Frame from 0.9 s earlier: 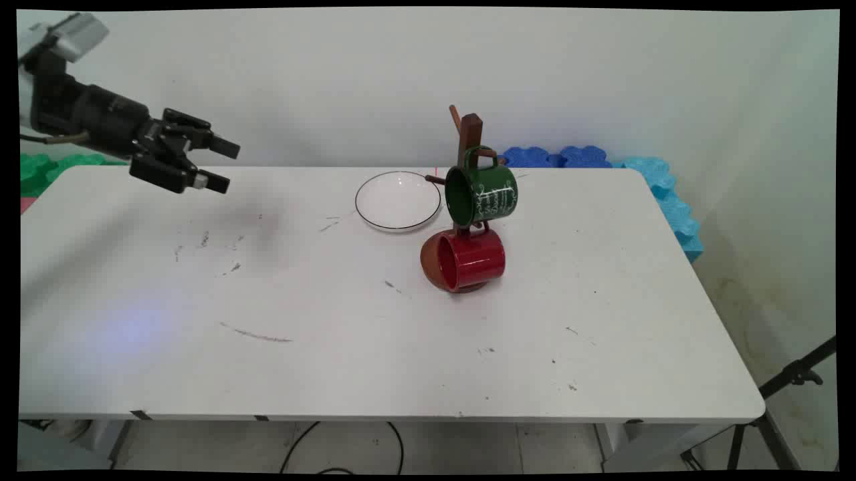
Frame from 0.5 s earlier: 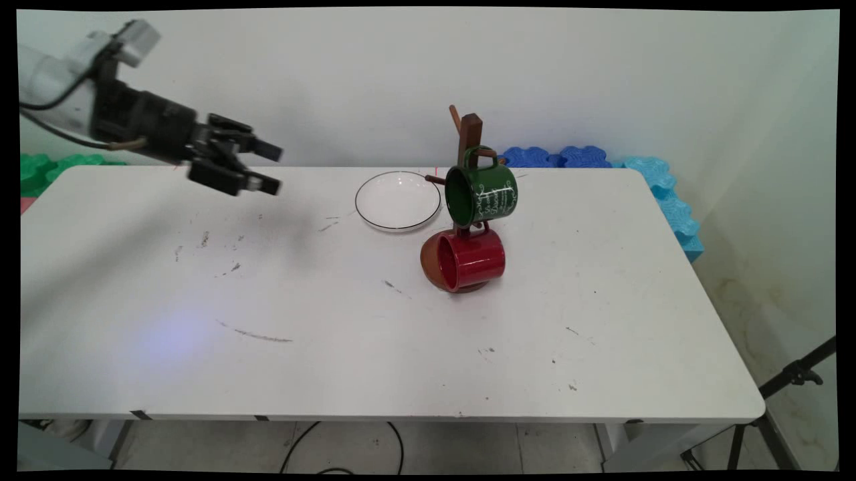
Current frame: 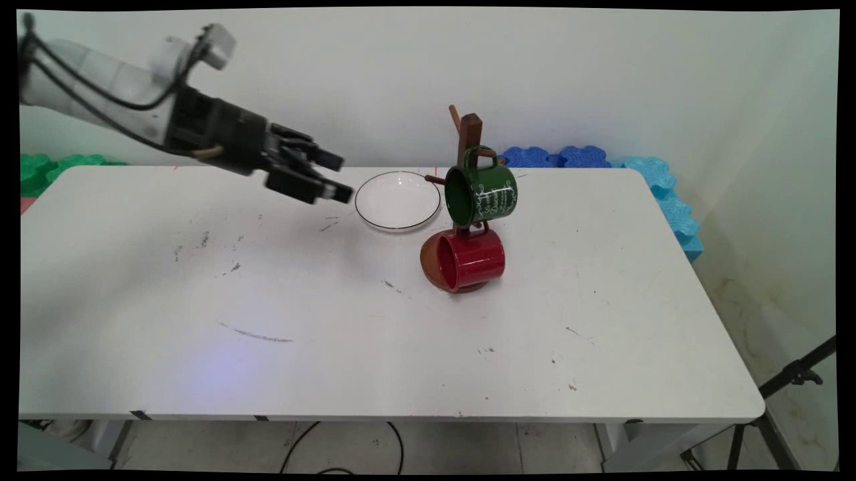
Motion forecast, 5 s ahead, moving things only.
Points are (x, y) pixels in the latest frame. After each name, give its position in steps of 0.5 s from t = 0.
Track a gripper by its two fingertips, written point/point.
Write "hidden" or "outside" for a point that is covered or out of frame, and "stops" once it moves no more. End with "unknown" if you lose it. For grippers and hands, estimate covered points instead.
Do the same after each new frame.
green mug with white lettering: (481, 190) (481, 190) (481, 190) (481, 190) (481, 190) (481, 189) (483, 187) (493, 179) (497, 176) (485, 180) (449, 182)
black robot gripper: (350, 196)/(341, 164) (412, 213)/(392, 181) (460, 215)/(432, 183) (485, 219)/(456, 189) (499, 219)/(469, 191) (507, 218)/(486, 198) (507, 212)/(501, 205) (508, 202)/(502, 196) (509, 201)/(504, 195) (494, 208)/(490, 200) (451, 213)/(450, 205)

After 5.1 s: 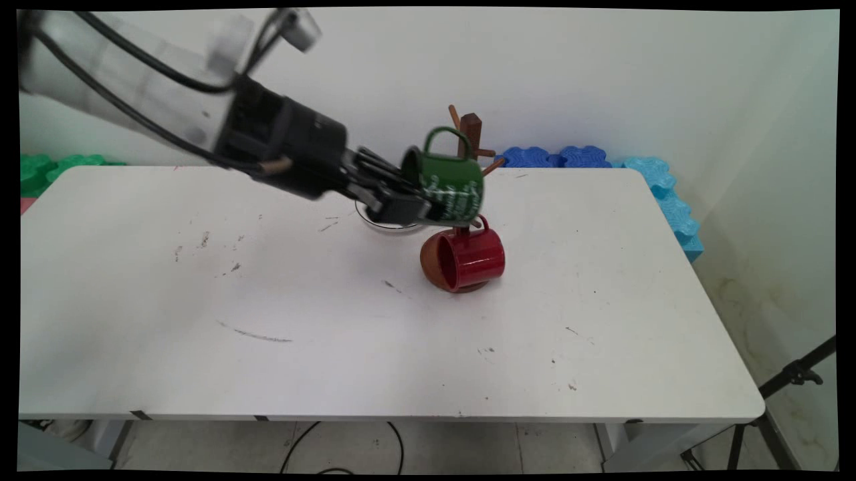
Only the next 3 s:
green mug with white lettering: (443, 180) (367, 183) (315, 188) (309, 192) (316, 203) (328, 219) (340, 231)
black robot gripper: (444, 212)/(443, 204) (361, 211)/(362, 203) (305, 212)/(309, 205) (300, 213)/(304, 207) (305, 222)/(309, 216) (317, 237)/(322, 230) (329, 247)/(333, 241)

